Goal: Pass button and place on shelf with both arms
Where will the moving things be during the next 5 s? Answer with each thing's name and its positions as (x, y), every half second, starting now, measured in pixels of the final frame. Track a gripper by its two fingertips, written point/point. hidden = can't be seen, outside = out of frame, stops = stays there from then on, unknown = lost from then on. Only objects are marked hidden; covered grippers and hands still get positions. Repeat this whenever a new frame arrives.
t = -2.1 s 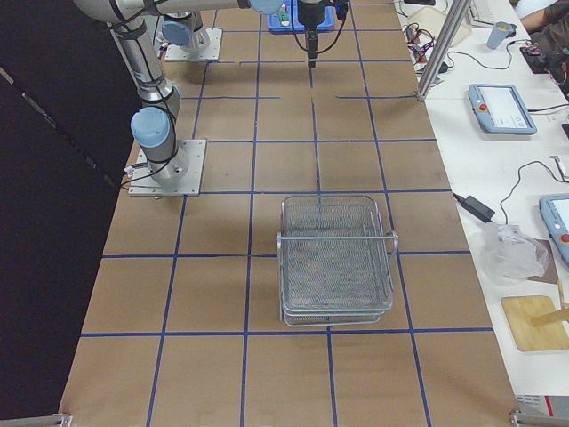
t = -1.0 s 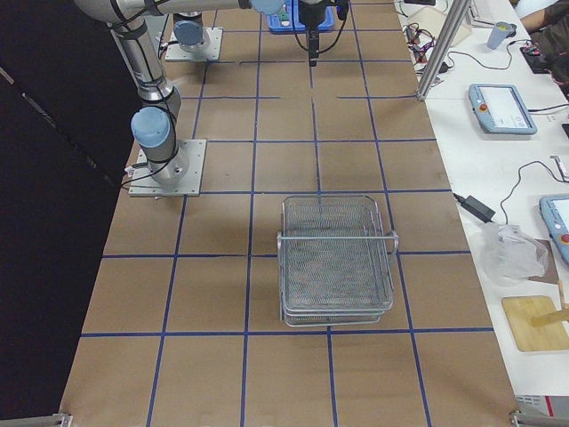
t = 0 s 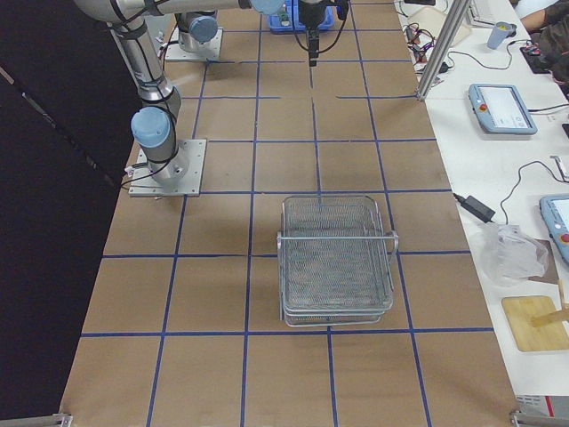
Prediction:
robot's left gripper: (305, 3)/(302, 12) (305, 11)/(303, 20) (306, 14)/(304, 19) (312, 6)/(309, 10) (320, 10)/(314, 13) (332, 20)/(324, 22) (335, 24)/(326, 26) (334, 26)/(323, 28) (334, 26)/(323, 28) (331, 24)/(319, 26) (330, 23)/(318, 26)
robot's right gripper: (311, 47)/(313, 65) (311, 47)/(313, 65) (311, 47)/(313, 65) (311, 47)/(312, 66) (310, 47)/(315, 66) (309, 54)/(321, 72) (311, 54)/(332, 70) (311, 38)/(337, 46) (306, 31)/(334, 29) (307, 29)/(336, 21) (307, 20)/(335, 12)

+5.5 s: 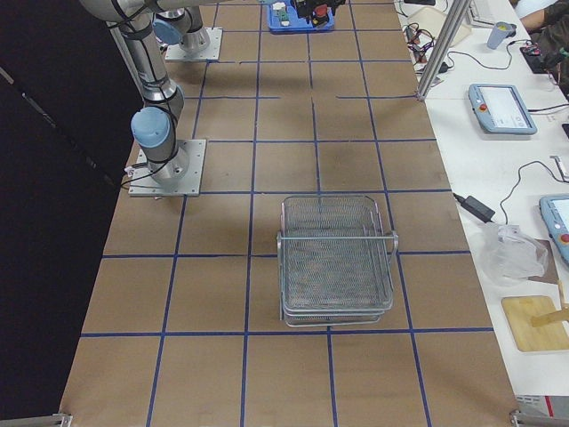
red push button: (320, 14) (320, 15) (319, 15) (325, 46) (338, 105) (349, 164) (333, 205) (329, 210) stops
robot's left gripper: (328, 21)/(317, 24) (329, 23)/(317, 26) (332, 16)/(311, 22) (337, 10)/(313, 17) (336, 9)/(317, 17) outside/(313, 7) outside outside outside outside outside
robot's right gripper: (308, 20)/(333, 13) (314, 19)/(326, 16) (314, 22)/(325, 18) (318, 31)/(329, 28) (336, 89)/(348, 88) (342, 167)/(354, 169) (326, 204)/(338, 208) (320, 211)/(336, 216) (315, 191)/(344, 204) (315, 117)/(339, 133) (301, 68)/(315, 85)

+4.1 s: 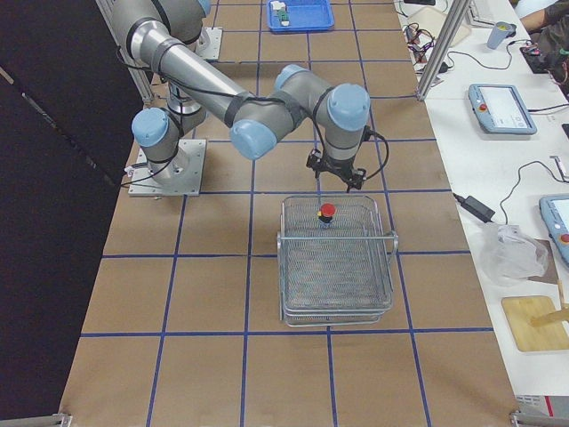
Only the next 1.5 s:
robot's right gripper: (318, 176)/(347, 190) (310, 98)/(332, 115) (304, 61)/(314, 78) (323, 52)/(324, 70)

